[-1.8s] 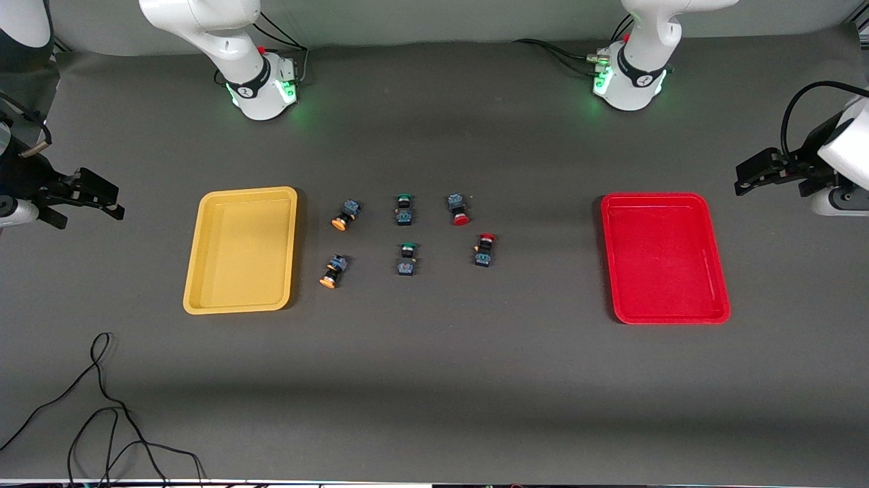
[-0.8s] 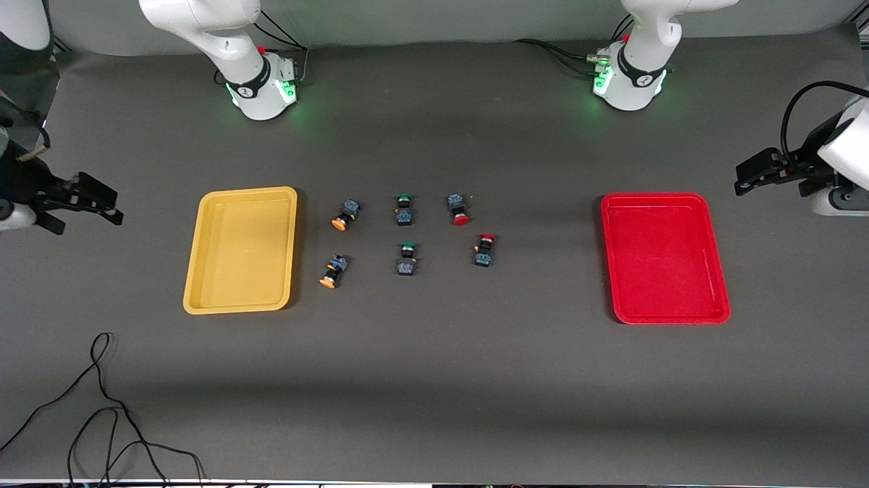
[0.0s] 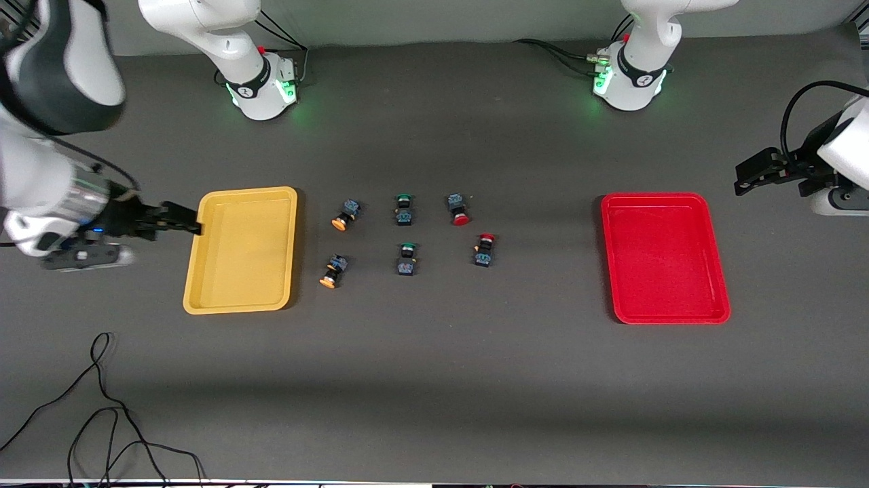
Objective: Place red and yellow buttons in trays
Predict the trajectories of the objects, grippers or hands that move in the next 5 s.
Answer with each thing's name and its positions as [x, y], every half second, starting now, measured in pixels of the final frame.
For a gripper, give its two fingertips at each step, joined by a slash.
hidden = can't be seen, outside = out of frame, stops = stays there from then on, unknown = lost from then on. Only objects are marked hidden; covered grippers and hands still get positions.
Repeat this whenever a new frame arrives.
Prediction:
yellow push button: [346, 214] [346, 214] [346, 214] [346, 214] [346, 214] [344, 215] [322, 215] [252, 212] [210, 209] [223, 214] [232, 217]
robot's left gripper: [739, 190]/[799, 191] [721, 180]/[779, 181] [615, 176]/[667, 177] [483, 158]/[530, 153] [449, 171]/[490, 167] [447, 198]/[482, 194] [447, 213]/[480, 209] [451, 212]/[466, 210] [454, 211]/[470, 207] [571, 222]/[589, 220] [641, 245]/[658, 244]
robot's right gripper: [156, 236]/[198, 231] [238, 225]/[278, 227] [292, 214]/[327, 221] [329, 209]/[360, 218] [329, 211]/[359, 220] [337, 214]/[352, 219] [331, 214]/[345, 218] [254, 213]/[268, 216] [209, 209]/[223, 212] [218, 219]/[232, 221] [226, 220]/[239, 223]

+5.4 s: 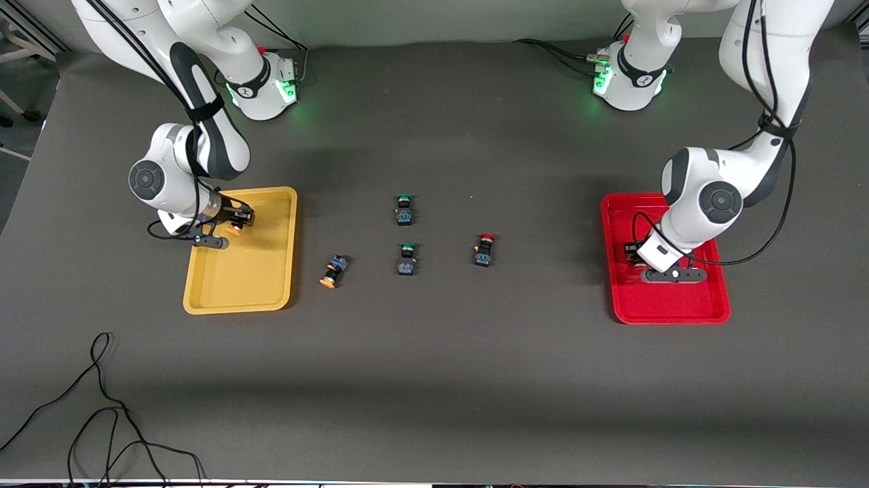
yellow push button: [334, 271] [334, 271] [334, 271] [334, 271] [334, 271] [333, 273] [328, 275] [320, 276] [312, 278] [270, 274] [226, 270]
red push button: [483, 249] [483, 249] [483, 249] [483, 249] hidden hidden hidden hidden [698, 262] [690, 262] [682, 262]
robot's left gripper: [633, 260]/[648, 260] [636, 258]/[672, 257] [624, 241]/[667, 242] [496, 227]/[536, 229] [466, 250]/[503, 251] [469, 256]/[498, 257] [475, 262]/[491, 261] [537, 261]/[555, 257] [683, 271]/[701, 267] [686, 267]/[702, 265] [675, 269]/[705, 266]
robot's right gripper: [236, 220]/[250, 222] [226, 224]/[257, 229] [208, 241]/[242, 245] [195, 233]/[232, 243] [280, 243]/[319, 254] [308, 262]/[342, 273] [321, 262]/[353, 274] [330, 266]/[341, 270] [315, 269]/[326, 273] [244, 260]/[257, 265] [207, 261]/[219, 266]

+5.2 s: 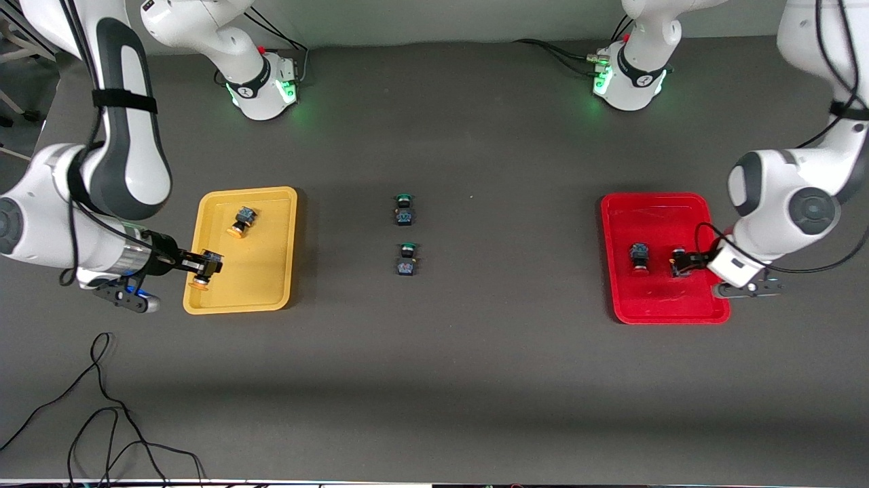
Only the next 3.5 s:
yellow push button: [206, 268] [233, 259] [242, 256] stops
robot's left gripper: [684, 269]/[724, 266] [741, 231]/[791, 231] [758, 195]/[816, 199] [726, 187]/[784, 194] stops
robot's right gripper: [208, 263]/[219, 267] [234, 257]/[245, 260] [242, 250]/[253, 253] [242, 255]/[252, 258] [226, 262]/[253, 268] [183, 256]/[217, 260] [122, 227]/[164, 229] [102, 211]/[149, 212]

